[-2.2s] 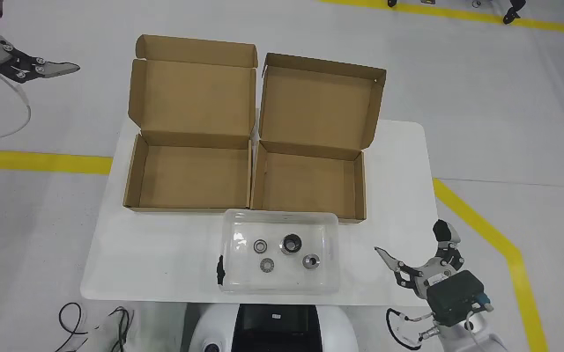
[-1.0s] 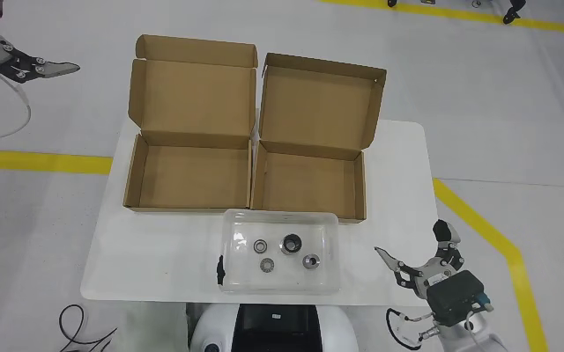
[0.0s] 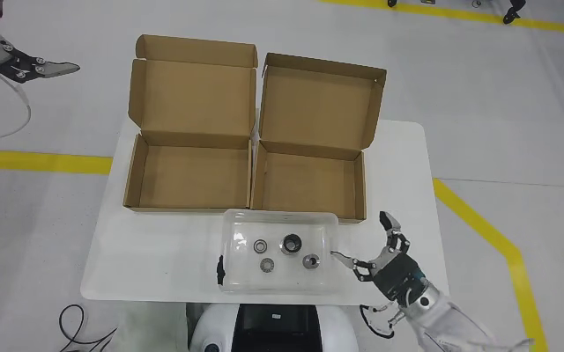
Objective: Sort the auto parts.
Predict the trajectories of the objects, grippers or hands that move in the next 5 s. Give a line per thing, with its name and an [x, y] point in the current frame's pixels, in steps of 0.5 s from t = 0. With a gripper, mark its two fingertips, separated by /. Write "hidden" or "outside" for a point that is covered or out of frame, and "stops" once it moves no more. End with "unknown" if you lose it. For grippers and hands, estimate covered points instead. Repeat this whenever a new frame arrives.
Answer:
large dark cylindrical bearing: [291, 245] [291, 245] [291, 245] [291, 245] [291, 245] hidden hidden hidden [285, 240] [279, 234] [265, 217]
robot's right gripper: [331, 255]/[383, 210] [318, 256]/[365, 209] [301, 265]/[340, 211] [281, 279]/[303, 220] [280, 279]/[293, 222] [282, 275]/[297, 222] [282, 268]/[295, 223] [283, 259]/[290, 234] [282, 254]/[289, 235] [274, 247]/[281, 227] [255, 231]/[263, 207]

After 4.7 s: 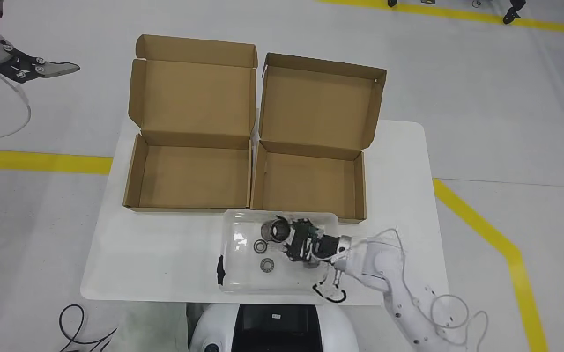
large dark cylindrical bearing: [275, 231] [259, 209] [266, 179] [266, 149] [264, 156] [264, 165] [274, 180] [280, 184] [282, 176] [284, 180] [284, 183]
robot's right gripper: [267, 243]/[274, 221] [251, 223]/[259, 197] [258, 197]/[269, 164] [258, 172]/[271, 132] [261, 169]/[275, 127] [259, 183]/[270, 151] [263, 203]/[271, 180] [270, 193]/[280, 175] [271, 182]/[281, 167] [273, 185]/[284, 171] [272, 188]/[286, 171]

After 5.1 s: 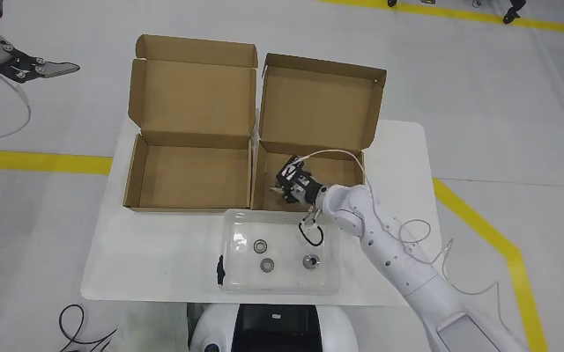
small silver metal cylinder: [311, 261] [311, 261] [311, 261] hidden hidden hidden hidden hidden [287, 216] [286, 188] [284, 160]
robot's right gripper: [270, 192]/[289, 168] [266, 206]/[293, 162] [263, 250]/[280, 190] [290, 275]/[299, 222] [304, 277]/[311, 237] [306, 281]/[311, 244] [307, 271]/[309, 256] [291, 254]/[292, 244] [286, 225]/[290, 215] [287, 193]/[292, 182] [281, 171]/[286, 158]

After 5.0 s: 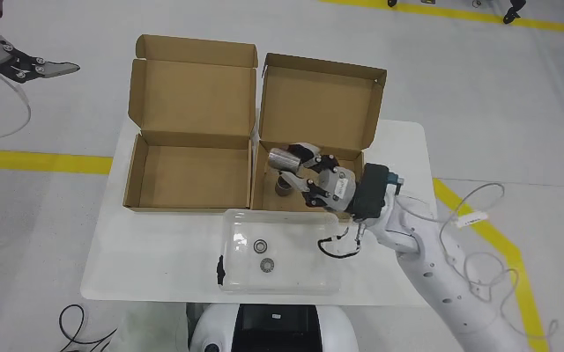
small silver metal cylinder: [284, 160] [287, 141] [288, 136] [282, 151] [285, 165] [300, 177] hidden hidden hidden hidden hidden
robot's right gripper: [281, 171]/[286, 158] [282, 150]/[288, 136] [287, 148]/[294, 131] [279, 164]/[285, 149] [282, 173]/[288, 163] [294, 182]/[299, 174] [303, 188]/[308, 181] [302, 187]/[307, 181] [302, 188]/[307, 182] [297, 191]/[311, 175] [289, 187]/[310, 161]

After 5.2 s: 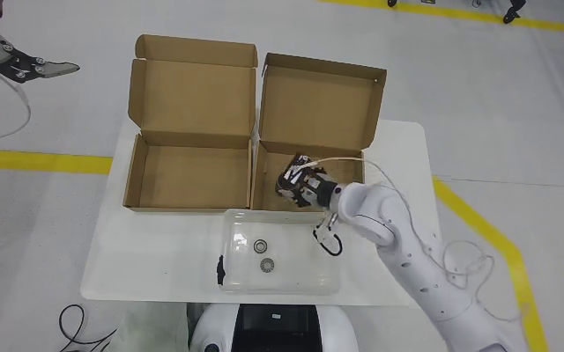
tapered roller bearing: [260, 246] [260, 246] [260, 246] [260, 246] [260, 246] [260, 246] hidden hidden [253, 238] [242, 226] [234, 196]
robot's right gripper: [279, 196]/[301, 165] [252, 237]/[265, 197] [249, 240]/[260, 203] [248, 244]/[257, 214] [249, 264]/[255, 234] [257, 263]/[263, 235] [253, 264]/[259, 236] [257, 251]/[259, 242] [251, 243]/[253, 235] [236, 234]/[239, 224] [229, 207]/[233, 196]

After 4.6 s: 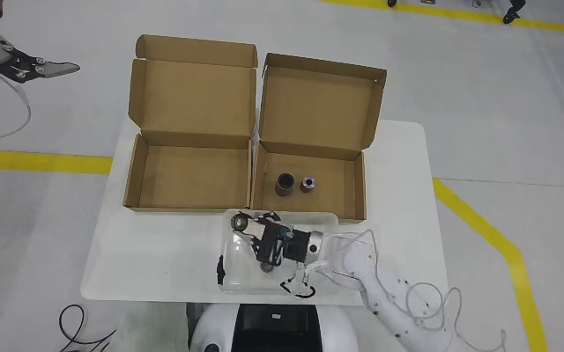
tapered roller bearing: [239, 223] [233, 190] [229, 161] [226, 138] [224, 120] [224, 120] [222, 131] [217, 145] [210, 164] hidden hidden
robot's right gripper: [233, 230]/[237, 221] [227, 202]/[231, 191] [223, 167]/[227, 154] [217, 142]/[223, 126] [219, 134]/[225, 118] [219, 134]/[225, 118] [221, 137]/[227, 122] [210, 153]/[215, 142] [204, 170]/[207, 161] [208, 182]/[212, 175] [212, 188]/[215, 181]

